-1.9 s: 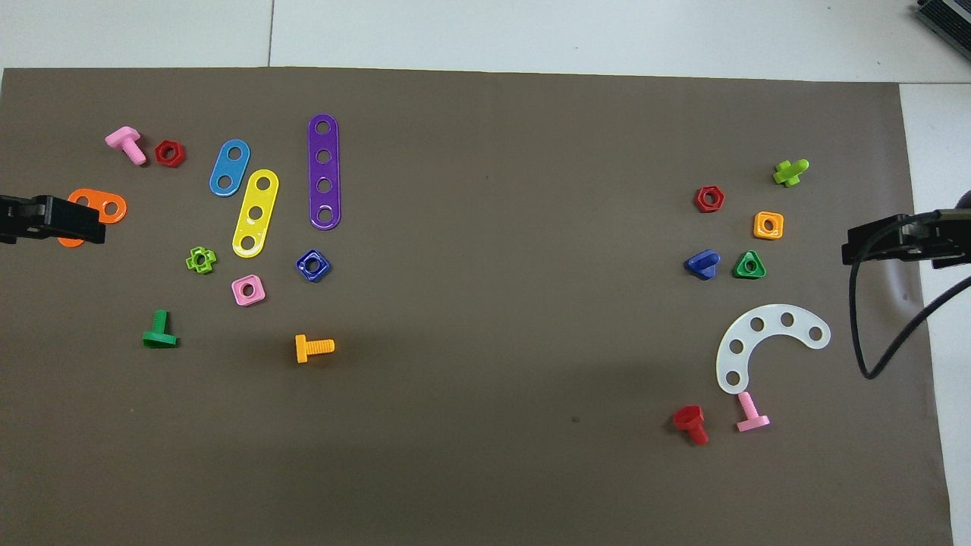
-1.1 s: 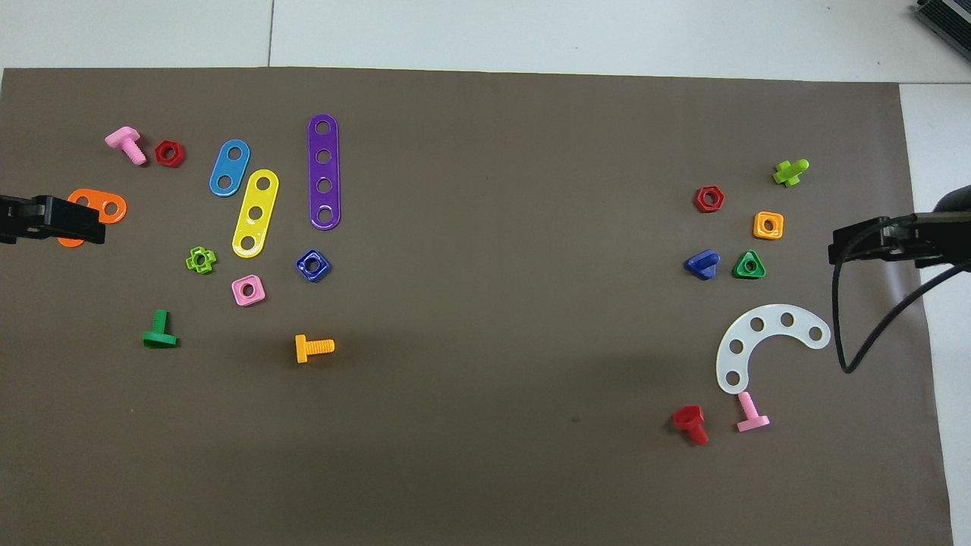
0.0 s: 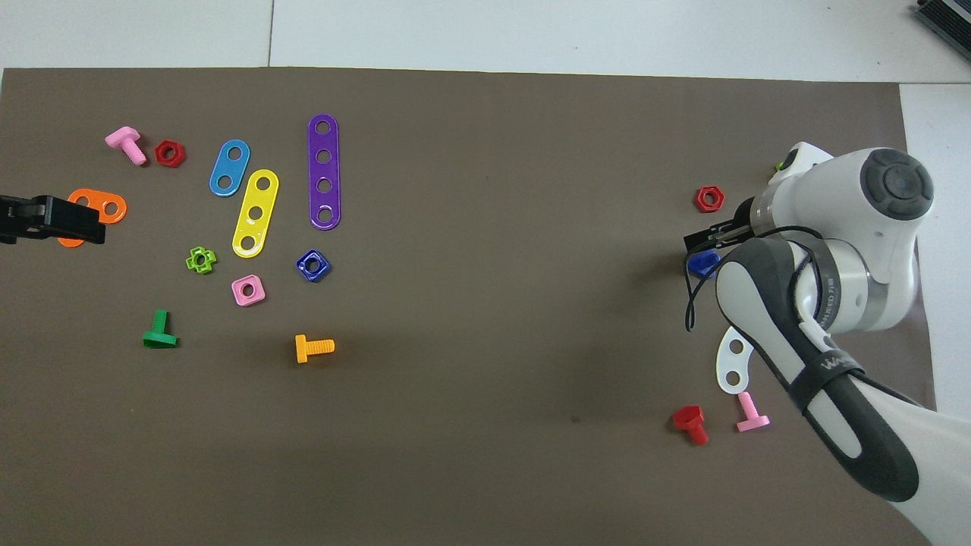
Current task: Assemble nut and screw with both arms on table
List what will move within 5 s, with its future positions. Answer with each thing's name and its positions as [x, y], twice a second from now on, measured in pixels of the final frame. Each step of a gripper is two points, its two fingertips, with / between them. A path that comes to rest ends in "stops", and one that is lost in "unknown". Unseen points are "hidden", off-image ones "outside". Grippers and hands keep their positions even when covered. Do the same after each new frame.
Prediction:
blue triangular-head screw: [702, 264] [702, 264] [702, 267] [702, 267] [669, 256] [610, 238] [549, 226] hidden hidden [466, 268] [466, 268]
robot's left gripper: [93, 232]/[9, 233] [93, 232]/[9, 233] [93, 232]/[9, 233] [93, 232]/[9, 233] [93, 232]/[9, 233] [93, 232]/[9, 233] [93, 232]/[9, 233] [93, 232]/[9, 233] [93, 232]/[9, 233] [93, 232]/[9, 233] [116, 233]/[32, 230]
robot's right gripper: [746, 226]/[694, 242] [724, 246]/[689, 257] [719, 251]/[695, 259] [716, 254]/[697, 260] [715, 253]/[706, 256] [697, 207]/[685, 210] [550, 219]/[539, 219] [482, 236]/[472, 235] [470, 258]/[460, 257] [489, 259]/[450, 255] [635, 192]/[572, 176]

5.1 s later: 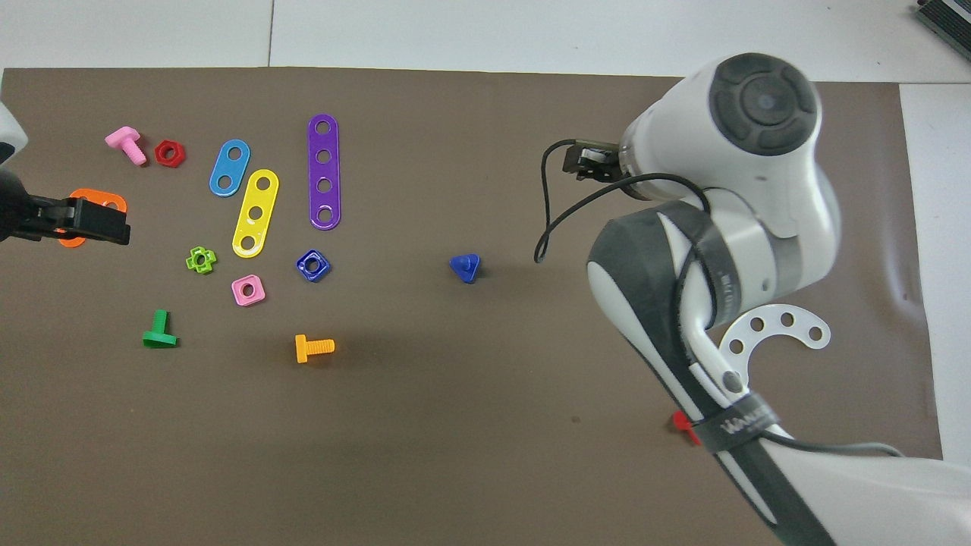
blue square nut: [313, 265] [313, 265] [313, 265] [313, 265] [313, 265] [313, 266] [314, 267] [313, 267] [315, 256] [322, 231] hidden
robot's left gripper: [120, 233]/[36, 230] [131, 235]/[50, 233] [233, 229]/[169, 233] [295, 232]/[246, 254] [324, 245]/[289, 270] [328, 255]/[295, 279] [330, 262]/[299, 285] [327, 264]/[303, 282] [325, 259]/[304, 273] [362, 221]/[337, 232] [449, 221]/[423, 227]
robot's right gripper: [671, 185]/[606, 168] [841, 199]/[764, 187] [931, 263]/[849, 252] [922, 270]/[841, 260] [931, 265]/[849, 256] [920, 264]/[838, 257] stops

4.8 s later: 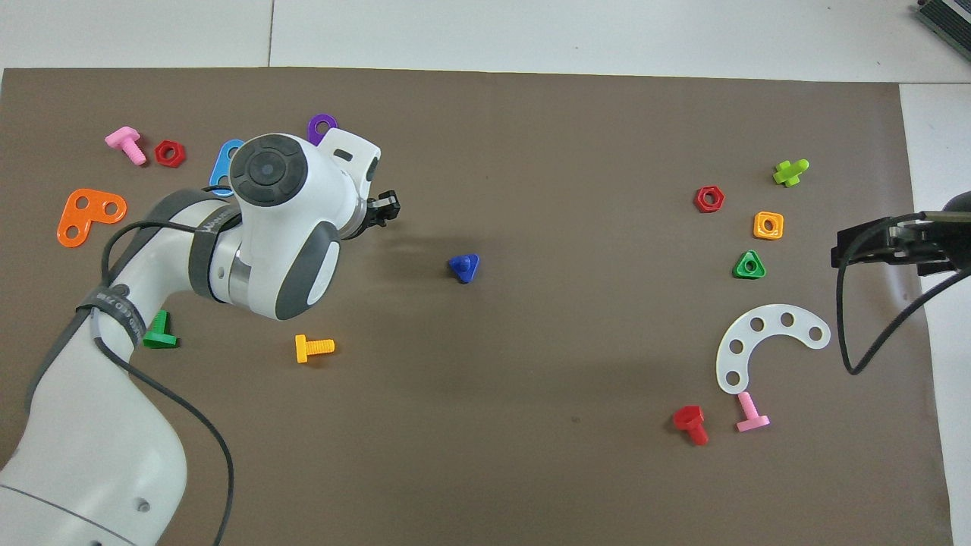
robot's left gripper: [424, 216]/[398, 223] [470, 240]/[444, 245] [477, 259]/[450, 263] stops

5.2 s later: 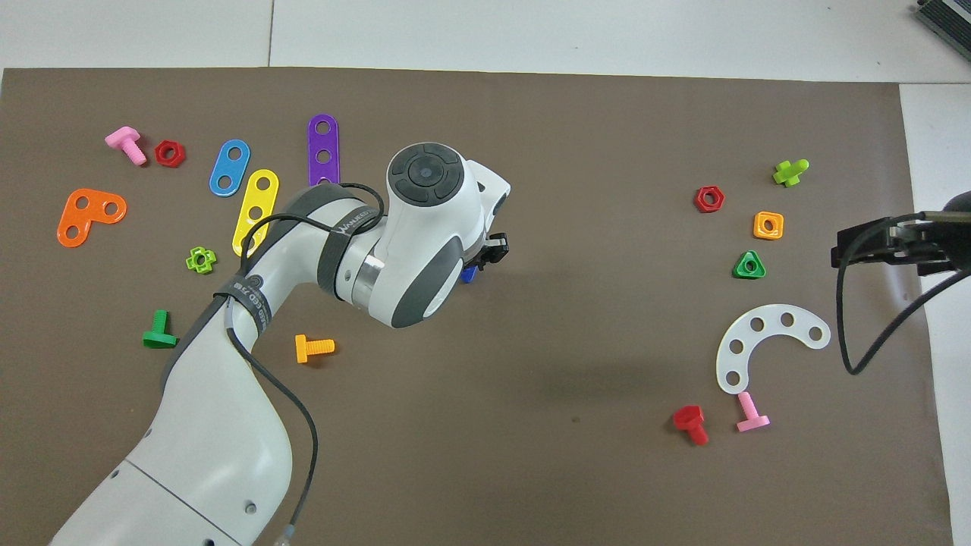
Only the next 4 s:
robot's left gripper: [477, 262]/[451, 266] [474, 267]/[448, 272] [473, 268]/[447, 272] [483, 266]/[439, 274] [425, 215]/[376, 225] [220, 175]/[167, 177] [170, 223]/[111, 222] [140, 225]/[60, 225] [131, 224]/[45, 221]

